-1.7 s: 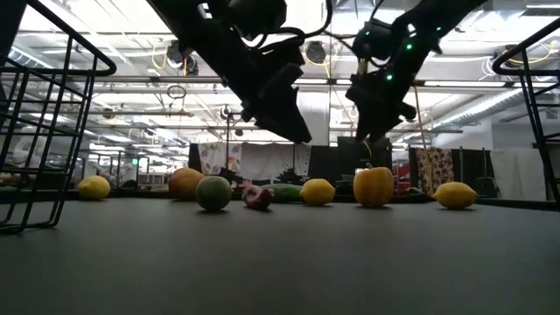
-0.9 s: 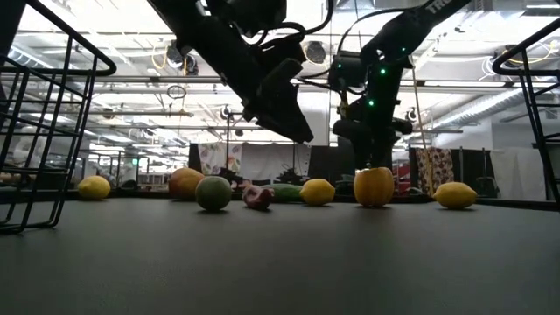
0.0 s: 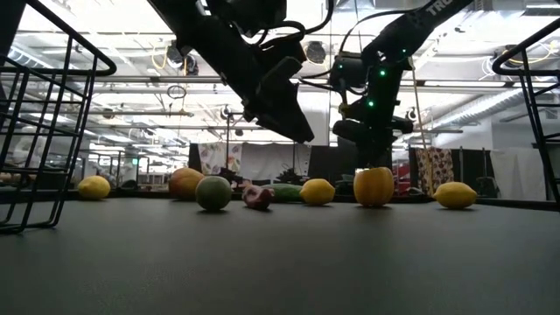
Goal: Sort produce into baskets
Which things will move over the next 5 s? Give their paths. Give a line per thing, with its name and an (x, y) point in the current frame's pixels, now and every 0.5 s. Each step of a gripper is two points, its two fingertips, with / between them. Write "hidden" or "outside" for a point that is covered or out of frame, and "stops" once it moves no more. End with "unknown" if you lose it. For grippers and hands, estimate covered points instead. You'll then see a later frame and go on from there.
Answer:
left gripper: (302, 143)/(312, 140) (302, 143)/(312, 140) (302, 143)/(312, 140) (302, 143)/(312, 140) (302, 138)/(312, 134) (301, 133)/(312, 126) (301, 128)/(312, 119) (300, 125)/(312, 116) (299, 123)/(312, 114) (297, 122)/(310, 114) (270, 138)/(286, 133)
right gripper: (361, 180)/(384, 181) (364, 180)/(383, 180) (367, 174)/(380, 175) (366, 170)/(376, 170) outside outside outside outside outside outside outside

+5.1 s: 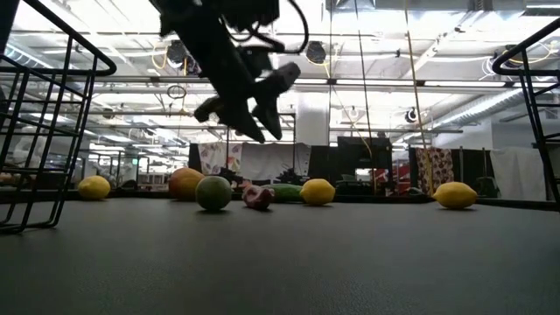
reddish sweet potato: (257, 196) (257, 196) (257, 196) (256, 196) (254, 196) (277, 191) (347, 127) (422, 13) hidden hidden hidden
left gripper: (263, 142)/(280, 138) (257, 173)/(279, 167) (245, 186)/(281, 178) (238, 197)/(276, 197) (243, 201)/(265, 202) (268, 189)/(286, 192) (332, 130)/(355, 127) (403, 14)/(431, 7) outside outside outside

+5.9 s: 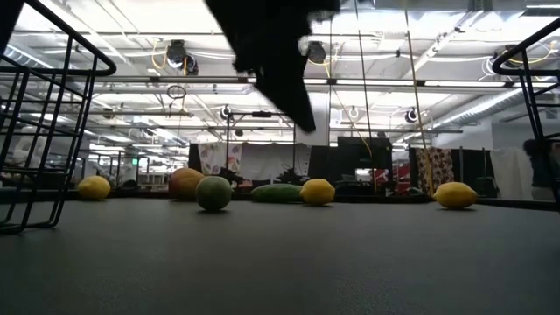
yellow lemon: (317, 192) (317, 192) (317, 192) (317, 192) (317, 192) (319, 192) (319, 192) (323, 192) (329, 192) stops
left gripper: (307, 133)/(314, 129) (268, 82)/(273, 78) (235, 57)/(239, 53) (232, 60)/(236, 56) (230, 61)/(234, 57) (230, 61)/(234, 57) (230, 61)/(234, 57) (230, 61)/(234, 57) (225, 51)/(229, 47) (212, 25)/(216, 21) (203, 4)/(207, 1)
right gripper: outside outside (279, 133)/(288, 132) (283, 164)/(291, 159) (286, 189)/(293, 182) (286, 202)/(295, 197) (290, 200)/(296, 196) (293, 197)/(297, 193) (293, 192)/(297, 189) outside outside

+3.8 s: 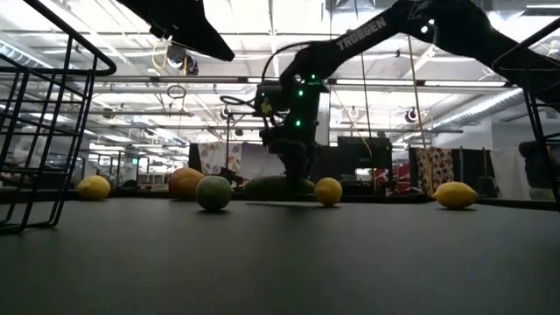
left gripper: (230, 61)/(234, 57) (217, 35)/(221, 31) (205, 10)/(209, 6) (202, 6)/(206, 2) (201, 8)/(205, 4) (202, 11)/(205, 7) (205, 29)/(208, 26) (192, 67)/(196, 64) (172, 116)/(177, 115) (179, 125)/(183, 122) (193, 142)/(195, 140)
right gripper: (293, 192)/(297, 189) outside outside outside outside outside outside outside (362, 54)/(367, 55) (361, 63)/(366, 64) (354, 67)/(360, 69)

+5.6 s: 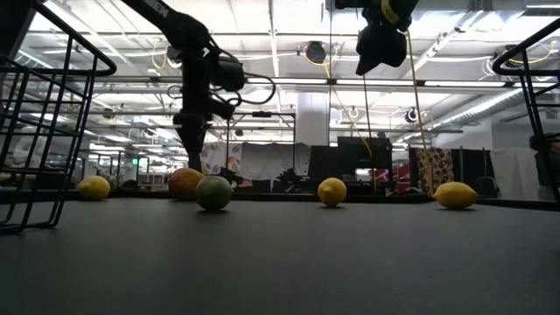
red-orange mango: (187, 184) (187, 184) (186, 184) (184, 184) (184, 184) (184, 184) (184, 184) (183, 184) (180, 184) (177, 184) (174, 184)
left gripper: (194, 164)/(198, 161) (193, 173)/(200, 171) (189, 168)/(194, 166) (184, 162)/(188, 162) (181, 161)/(184, 161) (179, 164)/(183, 163) (189, 171)/(194, 170) (185, 173)/(190, 172) (175, 164)/(179, 163) (170, 152)/(174, 151) (165, 140)/(169, 139)
right gripper: (355, 73)/(361, 75) (356, 77)/(361, 79) (352, 78)/(358, 79) (349, 78)/(354, 80) (348, 80)/(353, 82) (349, 82)/(354, 83) (350, 83)/(355, 85) (350, 83)/(355, 85) (348, 83)/(353, 84) (344, 82)/(348, 84) (339, 81)/(344, 83)

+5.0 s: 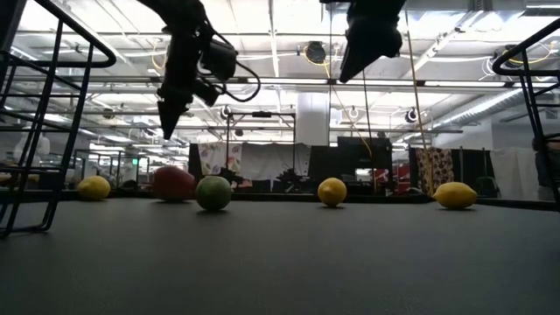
left gripper: (165, 140)/(169, 139) (151, 137)/(156, 136) (175, 153)/(178, 152) (175, 156)/(178, 156) (172, 159)/(176, 159) (169, 162)/(173, 162) (170, 163)/(174, 163) (171, 164)/(174, 163) (171, 164)/(175, 164) (172, 165)/(175, 164) (169, 161)/(172, 161)

